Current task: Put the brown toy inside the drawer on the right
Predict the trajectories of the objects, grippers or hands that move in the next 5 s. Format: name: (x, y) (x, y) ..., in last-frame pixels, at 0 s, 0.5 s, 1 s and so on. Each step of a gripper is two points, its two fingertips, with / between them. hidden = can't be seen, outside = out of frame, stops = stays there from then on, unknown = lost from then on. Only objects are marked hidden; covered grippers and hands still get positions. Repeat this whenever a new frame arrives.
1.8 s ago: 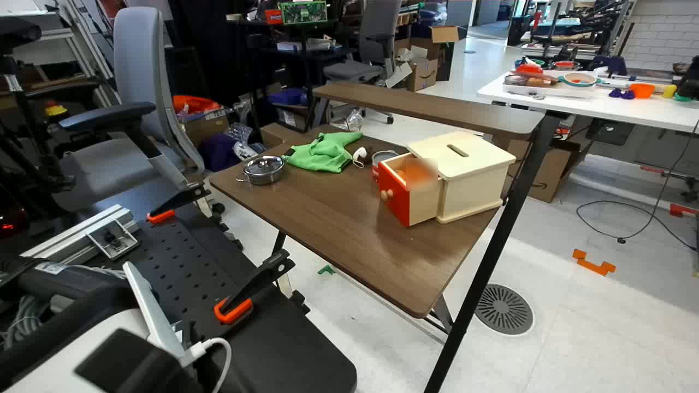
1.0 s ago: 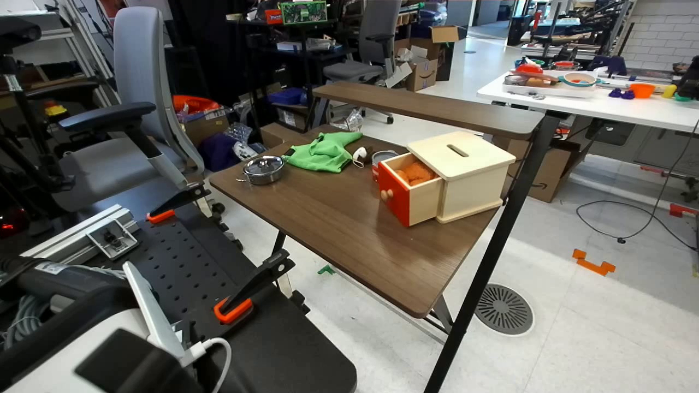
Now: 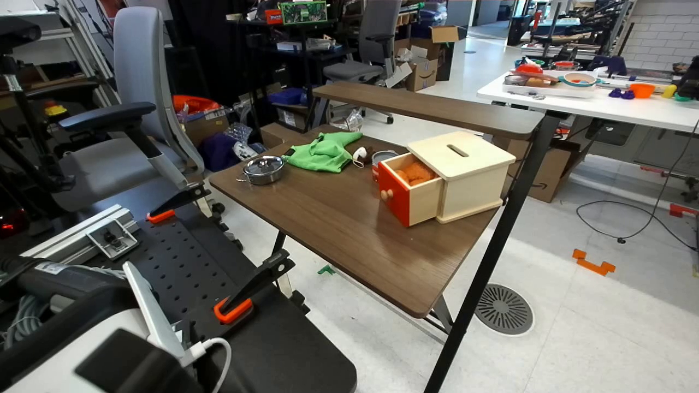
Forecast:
gripper: outside outside (239, 0)/outside (279, 55)/(268, 45) (306, 79)/(297, 67) (328, 97)/(319, 84) (342, 109)/(333, 95) (357, 129)/(348, 115) (363, 148)/(356, 133) (367, 157)/(361, 141) (367, 160)/(364, 151)

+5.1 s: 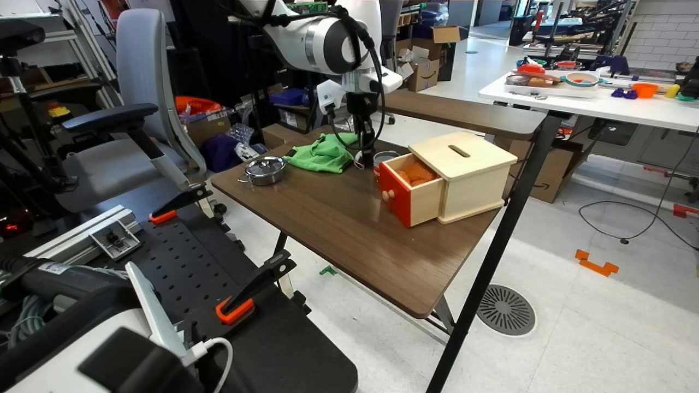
brown and white plush toy: (365, 155) (366, 154) (364, 146) (358, 130) (360, 111) (372, 110) (386, 115) (399, 122) (408, 144) (411, 158) (414, 168)
gripper: (367, 160)/(364, 152) (367, 156)/(366, 154) (366, 148)/(365, 147) (357, 130)/(356, 128) (356, 110)/(356, 108) (375, 102)/(374, 99) (386, 106)/(385, 103) (397, 122)/(396, 119) (405, 143)/(404, 140) (406, 159)/(406, 156) (411, 167)/(410, 164)

